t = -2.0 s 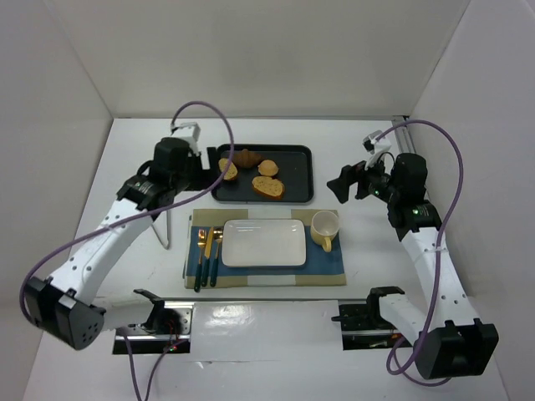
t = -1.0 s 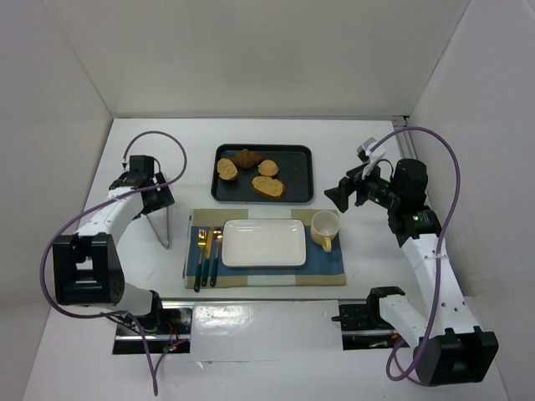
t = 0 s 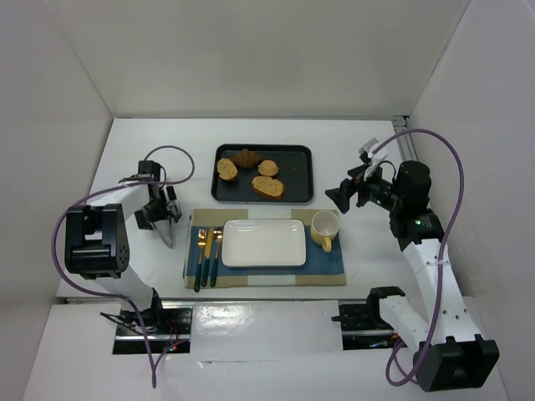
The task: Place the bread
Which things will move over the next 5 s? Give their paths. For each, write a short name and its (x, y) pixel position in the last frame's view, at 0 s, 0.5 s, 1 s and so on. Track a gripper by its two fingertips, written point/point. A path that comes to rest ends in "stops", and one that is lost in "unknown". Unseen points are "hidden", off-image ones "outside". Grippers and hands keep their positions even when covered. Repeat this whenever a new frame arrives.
metal tongs: (160, 209) (184, 185) (209, 159) (229, 154) (227, 156) (226, 158) (220, 160) (221, 163) (225, 167) stops
left gripper: (147, 227)/(177, 219) (173, 201)/(196, 197) (199, 174)/(217, 173) (218, 152)/(226, 162) (220, 152)/(224, 163) (220, 154)/(223, 167) (212, 155)/(217, 169) (213, 158)/(219, 172) (215, 162)/(222, 176) stops

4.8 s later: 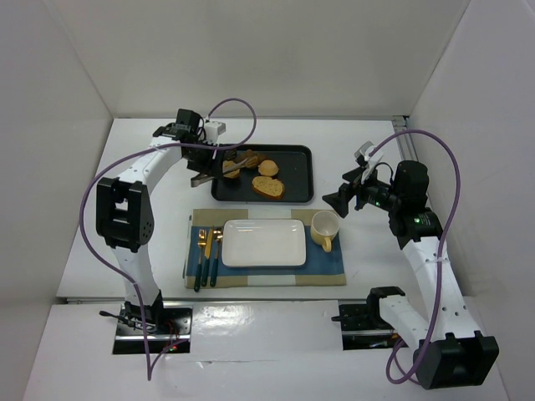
metal tongs: (223, 168) (229, 166) (231, 164) (230, 163) (235, 172) (248, 208) (242, 244) (239, 243) (239, 244) (225, 236) (186, 206)
brown croissant: (249, 159) (250, 158) (249, 157) (248, 156) (254, 160) (272, 194) (264, 235) (261, 234) stops
left gripper: (212, 164)/(219, 176) (221, 161)/(226, 174) (223, 160)/(228, 173) (223, 158)/(226, 172) (227, 165)/(230, 181) (236, 201)/(239, 220) (231, 238)/(235, 257) (229, 237)/(233, 257) (228, 236)/(234, 260) (214, 230)/(224, 250) (175, 212)/(192, 216)

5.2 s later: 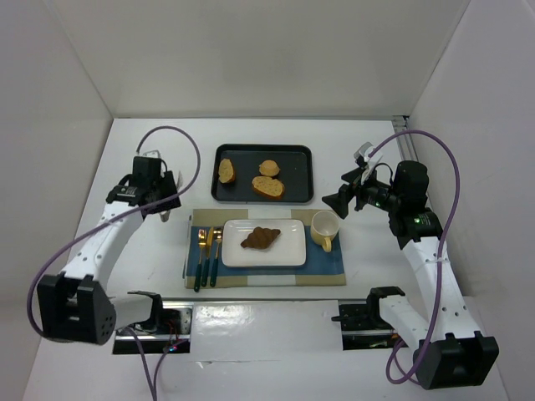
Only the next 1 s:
metal tongs: (169, 192) (158, 203) (156, 205)
left gripper: (158, 204)/(178, 201) (147, 219)/(169, 212) (138, 223)/(173, 212)

